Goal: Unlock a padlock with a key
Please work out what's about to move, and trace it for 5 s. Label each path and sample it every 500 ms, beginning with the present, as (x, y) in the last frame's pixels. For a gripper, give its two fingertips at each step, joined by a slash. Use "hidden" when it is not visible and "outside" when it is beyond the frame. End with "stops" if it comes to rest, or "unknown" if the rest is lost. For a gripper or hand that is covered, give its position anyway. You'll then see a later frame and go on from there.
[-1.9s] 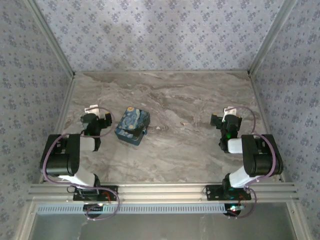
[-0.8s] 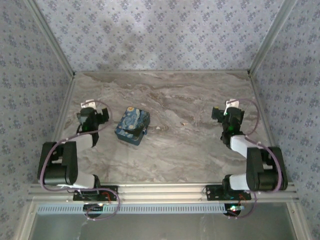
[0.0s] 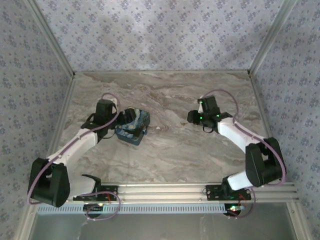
small silver keys on a ring: (184, 124) hidden hidden hidden hidden (179, 101) (178, 100) (170, 106) (169, 106) (169, 106) (167, 101)
robot's left gripper: (120, 115)/(132, 111) (121, 122)/(134, 118) (120, 124)/(133, 120) (119, 125)/(132, 120) (119, 123)/(132, 119) (129, 100)/(139, 97) (144, 91)/(150, 90) (164, 95)/(166, 95) (168, 97)/(170, 97) (170, 96)/(170, 96) (167, 93)/(167, 93)
robot's right gripper: (190, 115)/(196, 116) (183, 121)/(186, 121) (183, 121)/(185, 121) (183, 122)/(183, 122) (182, 115)/(182, 115) (181, 98)/(181, 98) (180, 96)/(180, 96) (172, 102)/(172, 102) (170, 103)/(171, 103) (170, 102)/(170, 102) (180, 99)/(184, 98)

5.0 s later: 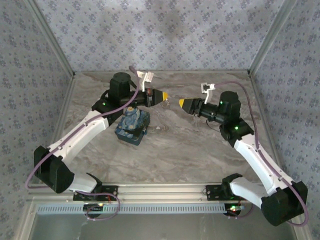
small silver keys on a ring: (167, 101) (171, 99) (172, 97) (173, 96) (173, 96) (172, 96) (172, 94) stops
robot's left gripper: (167, 93)/(167, 93) (169, 91)/(169, 91) (172, 91)/(172, 91) (172, 90)/(172, 90) (172, 90)/(172, 90) (172, 89)/(172, 89) (172, 87)/(172, 87) stops
robot's right gripper: (181, 99)/(185, 98) (179, 96)/(182, 96) (174, 95)/(176, 95) (174, 96)/(175, 96) (175, 95)/(175, 95) (174, 95)/(177, 94) (174, 93)/(176, 92) stops

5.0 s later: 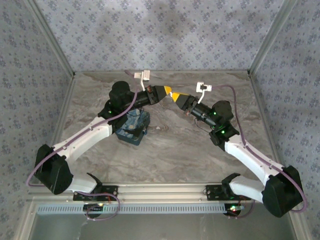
blue Starry Night tin box: (133, 126) (133, 126) (133, 126) (133, 126) (133, 126) (133, 126) (135, 125) (141, 122) (148, 120) (153, 118) (153, 118)
small blue padlock: (145, 131) (145, 131) (145, 131) (145, 131) (145, 131) (145, 131) (146, 131) (149, 131) (151, 130) stops
robot's left gripper: (170, 87)/(170, 87) (170, 88)/(170, 88) (170, 88)/(170, 88) (157, 91)/(164, 89) (119, 125)/(132, 118) (115, 140)/(128, 131) (119, 133)/(131, 124) (126, 123)/(138, 115) (136, 111)/(147, 105) (129, 111)/(141, 104) (137, 123)/(149, 120)
robot's right gripper: (175, 92)/(175, 92) (176, 92)/(176, 92) (175, 93)/(175, 93) (177, 94)/(177, 94) (170, 91)/(170, 91) (153, 93)/(153, 93) (147, 104)/(147, 104) (159, 112)/(160, 112) (170, 111)/(170, 111) (174, 110)/(175, 110) (170, 90)/(170, 90)

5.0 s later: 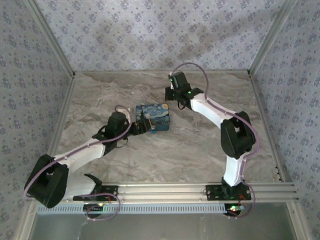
blue Starry Night tin box: (153, 118) (153, 118) (154, 117) (154, 117) (154, 115) (155, 115) (156, 116) (156, 116) (157, 116) (159, 115) (160, 115)
robot's left gripper: (137, 123)/(149, 120) (144, 132)/(158, 132) (150, 129)/(165, 130) (157, 128)/(169, 130) (156, 127)/(165, 128) (157, 127)/(167, 128) (159, 129)/(167, 130) (159, 127)/(169, 128) (155, 129)/(165, 130) (161, 127)/(168, 129) (162, 127)/(171, 128)
robot's right gripper: (170, 89)/(170, 89) (165, 92)/(165, 92) (165, 93)/(165, 93) stops

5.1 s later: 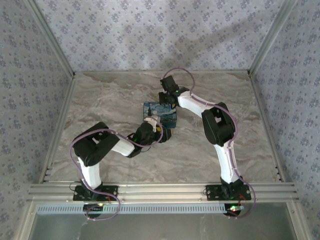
robot's left gripper: (161, 127)/(170, 128) (160, 127)/(169, 128) (165, 127)/(171, 128) (166, 126)/(172, 127) (165, 124)/(172, 124) (164, 124)/(169, 124) (166, 124)/(172, 124) (168, 125)/(174, 125) (169, 124)/(171, 124) (168, 124)/(169, 124) (164, 126)/(166, 126)

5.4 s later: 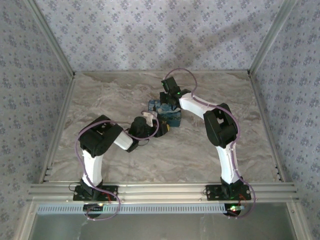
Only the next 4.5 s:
robot's right gripper: (166, 95)/(166, 95) (166, 95)/(166, 95) (165, 94)/(166, 94) (166, 94)/(166, 94) (166, 95)/(167, 95) (168, 96)/(168, 96) (170, 96)/(170, 96) (185, 94)/(185, 94) (192, 113)/(192, 113) (187, 116)/(187, 116)

